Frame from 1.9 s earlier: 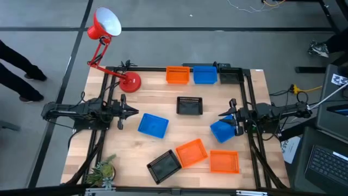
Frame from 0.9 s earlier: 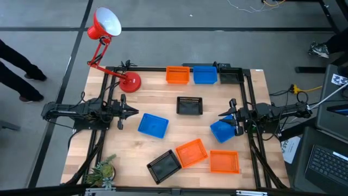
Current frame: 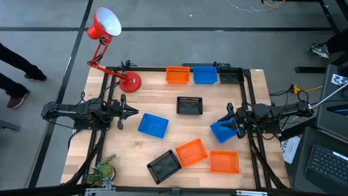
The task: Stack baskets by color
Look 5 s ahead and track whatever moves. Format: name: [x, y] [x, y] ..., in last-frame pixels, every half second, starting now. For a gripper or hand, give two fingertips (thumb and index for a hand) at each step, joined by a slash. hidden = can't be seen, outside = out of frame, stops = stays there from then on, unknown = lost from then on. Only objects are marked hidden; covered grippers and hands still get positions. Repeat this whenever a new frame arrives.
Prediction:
robot's right gripper: [219, 125]/[218, 122] [219, 125]/[218, 122] [223, 134]/[221, 130] [225, 122]/[223, 118] [222, 117]/[221, 113] [209, 105]/[210, 102] [192, 100]/[192, 97] [187, 101]/[187, 98] [193, 100]/[193, 96] stops

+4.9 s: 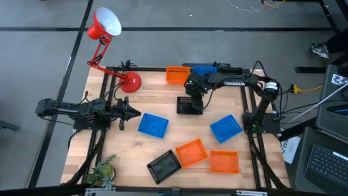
black plastic basket: [190, 106] [189, 106] [209, 94] [228, 76] [231, 69] [229, 66] [220, 64] [237, 60] [236, 63] [234, 67] [232, 71]
operator's hand: outside outside outside outside outside outside outside [285, 171]/[297, 166] [282, 169]/[294, 165] [279, 168]/[291, 163] [276, 166]/[288, 162]
robot's right gripper: [192, 99]/[192, 96] [193, 101]/[193, 100] [216, 80]/[216, 80] [236, 68]/[236, 68] [237, 61]/[237, 61] [235, 60]/[235, 60] [226, 59]/[226, 59] [241, 54]/[241, 54] [237, 63]/[237, 63] stops

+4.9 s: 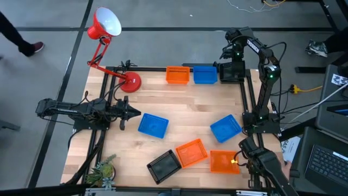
operator's hand: [276, 166]/[288, 162] [275, 166]/[287, 162] [274, 166]/[286, 162] [273, 167]/[284, 163] [271, 169]/[283, 165] [268, 173]/[280, 170] outside outside outside outside outside
robot's right gripper: [236, 66]/[236, 66] [235, 65]/[235, 64] [235, 65]/[235, 64] [235, 65]/[235, 64] [235, 67]/[236, 65] [235, 67]/[235, 63] [218, 64]/[220, 60] [199, 86]/[199, 83] [214, 114]/[214, 110] [225, 127]/[228, 124] [218, 131]/[221, 128]

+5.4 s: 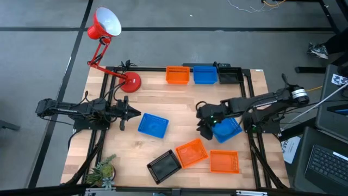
black plastic basket: [164, 167] [164, 167] [164, 166] [162, 162] [162, 161] [162, 158] [165, 146] [168, 134] [188, 91] [211, 55] [229, 72]
robot's right gripper: [197, 131]/[198, 126] [183, 141]/[182, 136] [166, 154]/[164, 148] [166, 158]/[164, 153] [164, 155]/[162, 150] [163, 150]/[161, 145] [165, 149]/[164, 146] [170, 134]/[170, 134] [199, 72]/[200, 72] [224, 53]/[224, 53] [246, 70]/[246, 70]

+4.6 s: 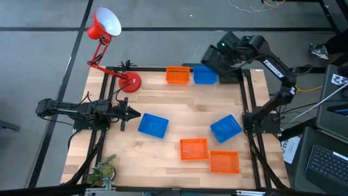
black plastic basket: [216, 60] [226, 70] [224, 65] [230, 58] [232, 59] [231, 68] [230, 72] [229, 75] stops
operator's hand: outside outside outside [279, 167]/[294, 164] [295, 162]/[309, 163] [290, 163]/[302, 165] [284, 164]/[295, 164] [281, 164]/[292, 164] [281, 163]/[291, 164] outside outside
robot's right gripper: [230, 58]/[230, 58] [247, 71]/[247, 71] [224, 50]/[224, 50] [236, 48]/[236, 48] [239, 48]/[239, 48] [239, 61]/[239, 61] [235, 63]/[235, 63] [235, 64]/[235, 63] [236, 63]/[235, 62] [206, 63]/[206, 61] [197, 93]/[197, 92]

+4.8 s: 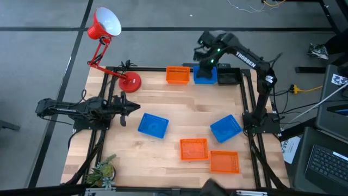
blue plastic basket: [153, 126] [153, 126] [171, 127] [172, 127] [193, 119] [198, 117] [198, 117] [198, 117] [198, 117] [198, 117] [195, 113]
robot's left gripper: [141, 106]/[141, 107] [131, 126]/[131, 127] [163, 116]/[163, 116] [153, 137]/[153, 137] [180, 111]/[180, 111] [160, 117]/[160, 117] [147, 109]/[147, 109] [152, 109]/[152, 109] [151, 110]/[151, 110] [150, 114]/[150, 114] [149, 115]/[149, 115]
robot's right gripper: [197, 78]/[197, 77] [200, 96]/[200, 95] [205, 91]/[205, 90] [213, 96]/[213, 95] [214, 94]/[214, 94] [215, 105]/[215, 104] [207, 115]/[207, 114] [208, 113]/[208, 113] [204, 107]/[205, 102] [199, 109]/[200, 105] [199, 111]/[199, 110]

